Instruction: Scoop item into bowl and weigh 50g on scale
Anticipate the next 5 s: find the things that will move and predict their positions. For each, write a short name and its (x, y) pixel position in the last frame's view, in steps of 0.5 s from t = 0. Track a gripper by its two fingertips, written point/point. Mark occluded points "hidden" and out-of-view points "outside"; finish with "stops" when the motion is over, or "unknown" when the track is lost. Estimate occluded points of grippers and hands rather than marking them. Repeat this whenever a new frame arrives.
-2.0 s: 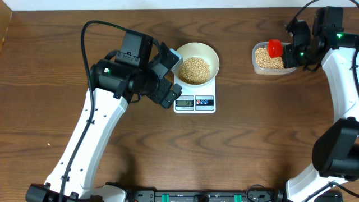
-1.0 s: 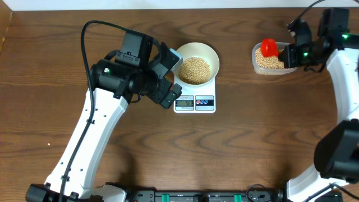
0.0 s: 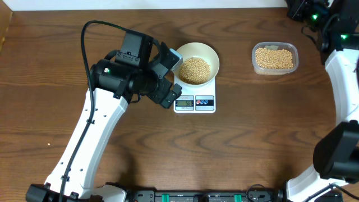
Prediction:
red measuring scoop: hidden (255, 16) (223, 31) (201, 45) (201, 52) (200, 59) (199, 62) (195, 66) (190, 72) (188, 73) (193, 68)
robot's right gripper: outside (277, 23)/(277, 23) (228, 43)/(228, 43) (212, 52)/(212, 52) (215, 57)/(215, 57) (211, 64)/(211, 64) (209, 68)/(209, 68) (205, 73)/(205, 73) (200, 78)/(200, 78) (200, 77)/(200, 77) (206, 71)/(206, 71)

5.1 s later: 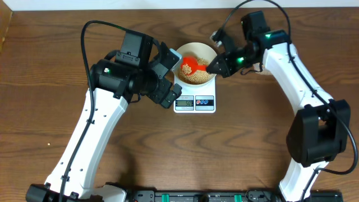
red measuring scoop: (194, 66) (204, 55) (210, 50) (216, 45) (246, 44) (292, 46) (293, 50) hidden (260, 37) (217, 38) (197, 52)
robot's right gripper: (208, 69)/(208, 69) (220, 61)/(220, 61) (234, 51)/(234, 51) (235, 51)/(235, 51) (260, 51)/(260, 51) (302, 57)/(302, 57) (298, 59)/(298, 59) (293, 54)/(293, 54) (270, 47)/(270, 47) (221, 48)/(221, 48) (207, 61)/(207, 61)

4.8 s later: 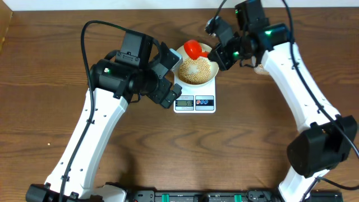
red measuring scoop: (197, 50) (198, 55) (198, 57) (197, 58) (194, 61) (191, 65) (192, 64) (197, 59) (199, 54) (202, 55) (203, 56)
robot's right gripper: (209, 57)/(209, 57) (207, 63)/(207, 63) (207, 62)/(207, 62) (208, 63)/(208, 63) (202, 68)/(202, 68) (200, 71)/(200, 71) (205, 67)/(205, 67) (212, 63)/(212, 63) (214, 59)/(214, 59) (217, 59)/(217, 59) (216, 61)/(216, 61)

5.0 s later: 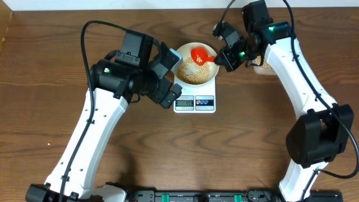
red measuring scoop: (203, 56) (204, 56) (202, 57) (204, 52) (204, 50) (214, 45) (238, 34) (273, 24) (281, 32) (288, 39) (292, 46)
robot's right gripper: (216, 61)/(216, 61) (215, 61)/(215, 61) (213, 62)/(213, 62) (220, 56)/(220, 56) (218, 56)/(218, 56) (223, 54)/(223, 54) (256, 41)/(256, 41) (302, 34)/(302, 34) (310, 36)/(310, 36) (307, 41)/(307, 41) (301, 57)/(301, 57)

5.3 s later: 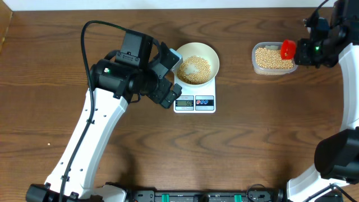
red measuring scoop: (291, 50) (289, 52) hidden hidden (301, 39) (292, 50) (285, 59) (282, 62) (282, 63) stops
robot's right gripper: (296, 58)/(296, 58) (294, 58)/(294, 58) (297, 53)/(297, 53) (295, 49)/(295, 49) (303, 47)/(303, 47) (295, 49)/(295, 49) (285, 64)/(285, 64) (283, 62)/(289, 72) (285, 69)/(296, 84) (287, 70)/(303, 86) (288, 67)/(305, 81)

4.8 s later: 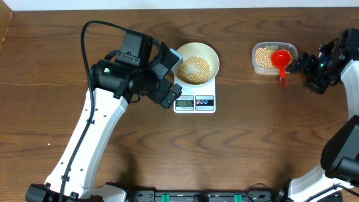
robot's right gripper: (287, 68)/(304, 83) (287, 66)/(305, 78) (300, 49)/(330, 55) (301, 57)/(332, 63) (301, 58)/(330, 67) (302, 59)/(338, 65) (307, 83)/(347, 88) (287, 100)/(322, 103) (273, 110)/(304, 112) (268, 112)/(299, 113) (268, 112)/(299, 113)

